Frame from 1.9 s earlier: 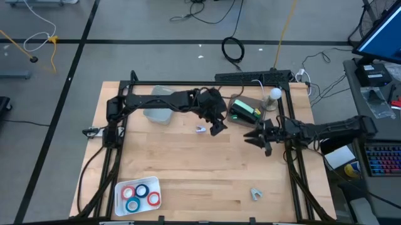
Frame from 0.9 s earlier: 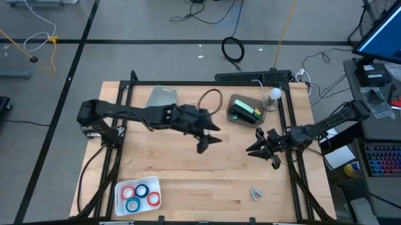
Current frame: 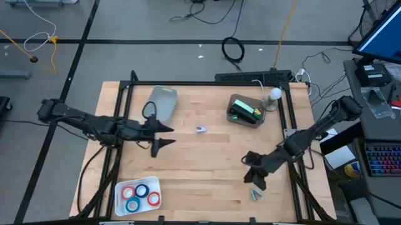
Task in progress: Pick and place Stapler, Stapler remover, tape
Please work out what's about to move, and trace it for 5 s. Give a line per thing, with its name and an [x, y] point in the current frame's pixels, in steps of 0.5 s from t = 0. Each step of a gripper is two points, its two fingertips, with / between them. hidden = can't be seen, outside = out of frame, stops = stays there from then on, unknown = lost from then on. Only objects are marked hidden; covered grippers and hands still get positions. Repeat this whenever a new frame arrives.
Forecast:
light blue staple remover: [256, 194] [256, 194] [256, 194] [256, 194] [256, 194] [256, 194] [256, 194] [255, 195] [255, 196] [248, 196] [231, 185]
robot's left gripper: [175, 130]/[176, 140] [166, 133]/[167, 142] stops
robot's right gripper: [244, 181]/[244, 179] [260, 195]/[262, 193] [264, 198]/[266, 196] [258, 194]/[263, 191] [261, 194]/[266, 190] [261, 194]/[265, 191] [259, 196]/[262, 193] [260, 197]/[262, 195] [260, 197]/[260, 197] [259, 197]/[259, 197] [236, 191]/[236, 191]

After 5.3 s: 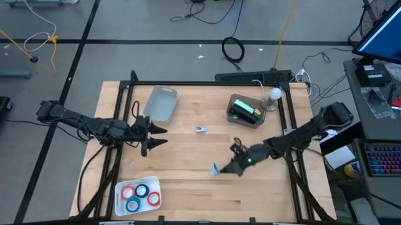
light blue staple remover: [215, 169] [206, 143] [206, 141] [208, 143] [208, 141] [205, 135] [202, 133] [201, 129] stops
robot's left gripper: [168, 131]/[168, 141] [172, 128]/[173, 136] [187, 127]/[188, 134] [202, 131]/[201, 139] [202, 129]/[202, 135] [201, 127]/[202, 132] [199, 124]/[202, 127] [198, 122]/[201, 124] [201, 120]/[206, 123] stops
robot's right gripper: [221, 173]/[221, 173] [211, 147]/[211, 147] [210, 142]/[210, 142] [212, 145]/[212, 145] [211, 142]/[211, 142] [209, 137]/[209, 137] [207, 134]/[207, 134] [207, 131]/[207, 131] [207, 130]/[207, 130] stops

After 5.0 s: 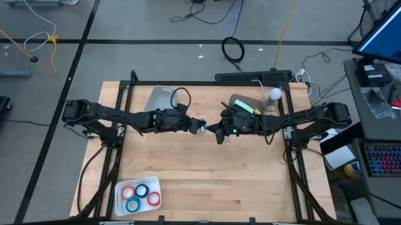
robot's left gripper: [202, 120]/[206, 122] [204, 121]/[205, 121] [183, 116]/[184, 116] [161, 96]/[162, 97] [161, 96]/[162, 97] [162, 97]/[164, 98] [161, 97]/[164, 98] [162, 92]/[165, 93] [168, 101]/[169, 103] [168, 109]/[169, 110] [169, 110]/[170, 112]
robot's right gripper: [207, 128]/[207, 128] [207, 129]/[207, 128] [213, 148]/[214, 145] [213, 147]/[213, 145] [211, 146]/[212, 144] [211, 146]/[211, 144] [211, 145]/[211, 143] [211, 145]/[211, 143] [210, 139]/[210, 136] [208, 134]/[209, 128] [199, 125]/[200, 120]

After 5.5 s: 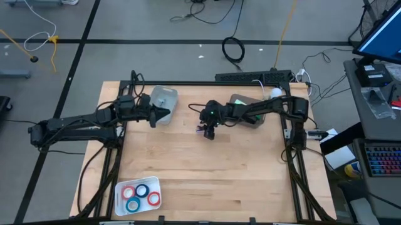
purple staple remover: [200, 129] [200, 129] [200, 129] [200, 129] [197, 121] [193, 107] [191, 101] stops
robot's left gripper: [170, 110]/[170, 112] [170, 110]/[170, 112] [170, 110]/[170, 112] [169, 111]/[170, 112] [170, 112]/[170, 113] [173, 108]/[174, 112] [182, 106]/[182, 113] [183, 104]/[184, 111] [190, 105]/[191, 112] [190, 103]/[191, 110] [190, 105]/[190, 107]
robot's right gripper: [199, 129]/[200, 124] [198, 126]/[199, 121] [198, 126]/[199, 124] [199, 125]/[199, 125] [195, 118]/[196, 118] [193, 98]/[193, 98] stops

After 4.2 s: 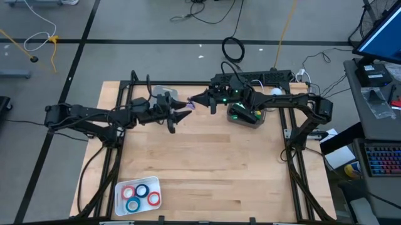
purple staple remover: [190, 104] [191, 104] [191, 104] [190, 104] [189, 105] [169, 100] hidden hidden hidden hidden [165, 109]
robot's left gripper: [190, 104]/[192, 111] [190, 103]/[191, 110] [190, 105]/[190, 105] [190, 105]/[190, 105] [188, 106]/[188, 107] [171, 100]/[171, 101] [167, 104]/[168, 104] [165, 104]/[166, 104] [166, 109]/[166, 109] [166, 108]/[167, 110] [168, 102]/[170, 104]
robot's right gripper: [191, 98]/[191, 98] [191, 99]/[191, 98] [191, 99]/[191, 99] [191, 99]/[191, 98] [193, 96]/[193, 93] [194, 92]/[195, 89] stops

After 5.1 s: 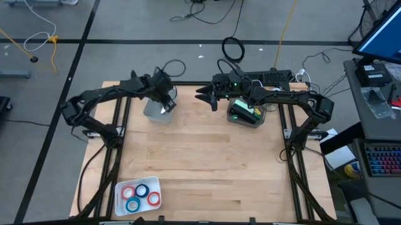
robot's left gripper: [168, 99]/[170, 101] [162, 99]/[163, 101] [160, 111]/[160, 113] [151, 119]/[151, 121] [142, 117]/[142, 120] [147, 122]/[147, 125] [156, 128]/[156, 131] stops
robot's right gripper: [195, 95]/[196, 91] [199, 98]/[200, 93] [211, 106]/[213, 101] [238, 118]/[238, 112] [252, 117]/[252, 112] [255, 118]/[255, 113] [254, 120]/[255, 115] [249, 125]/[250, 120] stops

